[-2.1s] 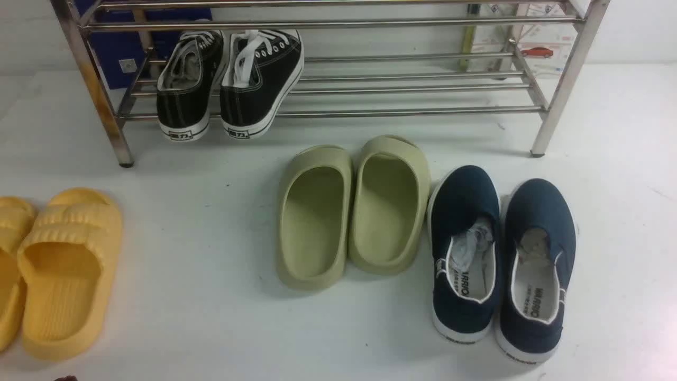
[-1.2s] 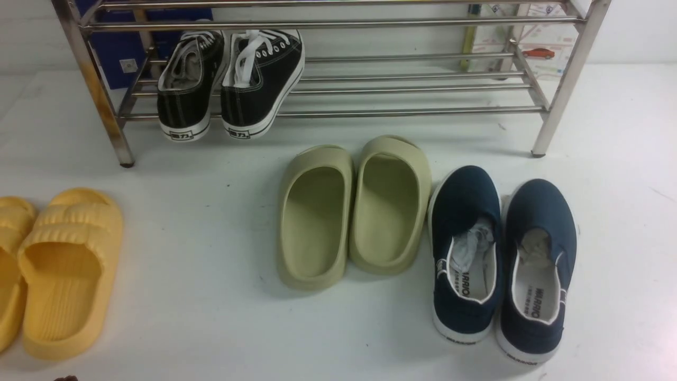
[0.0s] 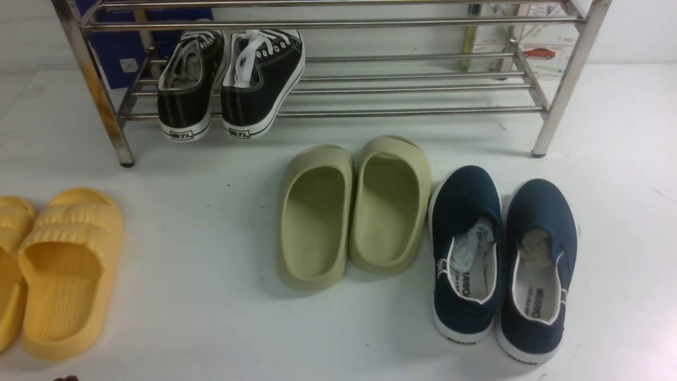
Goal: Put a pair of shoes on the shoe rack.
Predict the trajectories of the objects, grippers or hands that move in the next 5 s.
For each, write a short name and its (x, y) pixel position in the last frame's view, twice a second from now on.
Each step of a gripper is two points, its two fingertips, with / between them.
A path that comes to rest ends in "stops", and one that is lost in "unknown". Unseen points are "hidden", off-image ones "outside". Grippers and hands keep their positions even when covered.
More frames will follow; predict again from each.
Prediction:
navy slip-on shoe: (536, 271) (536, 271) (537, 271) (554, 254) (544, 157) (503, 112) (488, 93) (510, 87) (505, 84) stops
robot's right gripper: outside (623, 275)/(648, 281) (545, 296)/(580, 309) (583, 291)/(587, 292) (580, 167)/(585, 168) (531, 126)/(534, 127) (516, 106)/(520, 106) (529, 108)/(533, 109) (526, 101)/(531, 102) (524, 98)/(530, 99) (520, 74)/(542, 78)

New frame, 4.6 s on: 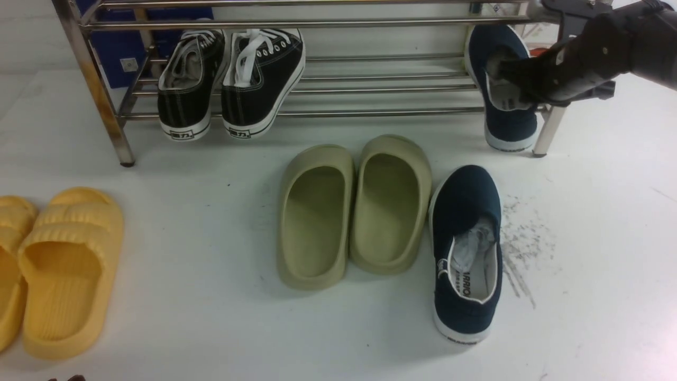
navy slip-on shoe: (465, 253) (465, 253) (465, 253) (465, 253) (465, 253) (465, 253) (465, 253) (468, 234) (472, 211) (475, 188) (466, 137)
robot's right gripper: (523, 94)/(531, 95) (527, 71)/(550, 75) (540, 137)/(540, 137) (509, 136)/(509, 136) (523, 116)/(523, 116) (523, 113)/(524, 113) (521, 99)/(542, 102) (506, 239)/(540, 247) (479, 304)/(495, 306) (513, 234)/(516, 234) (485, 160)/(488, 160)

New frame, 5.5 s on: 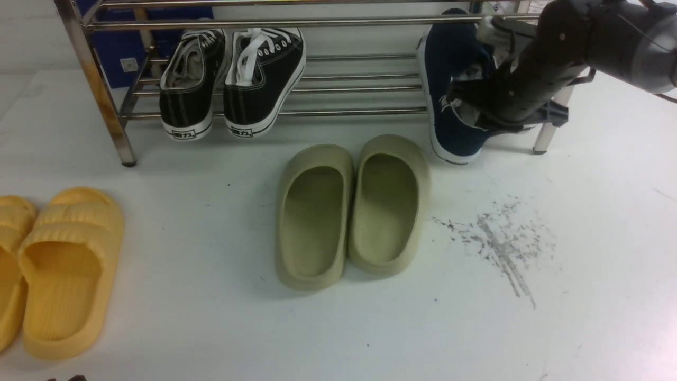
navy slip-on shoe: (457, 86) (446, 74) (435, 84) (435, 84) (434, 82) (434, 78) (433, 74) stops
robot's right gripper: (478, 128)/(481, 129) (469, 111)/(474, 113) (463, 86)/(485, 92) (492, 115)/(502, 116) (447, 135)/(447, 135) (444, 118)/(445, 118) (496, 167)/(497, 167) (634, 135)/(637, 134) (659, 199)/(662, 198) outside outside

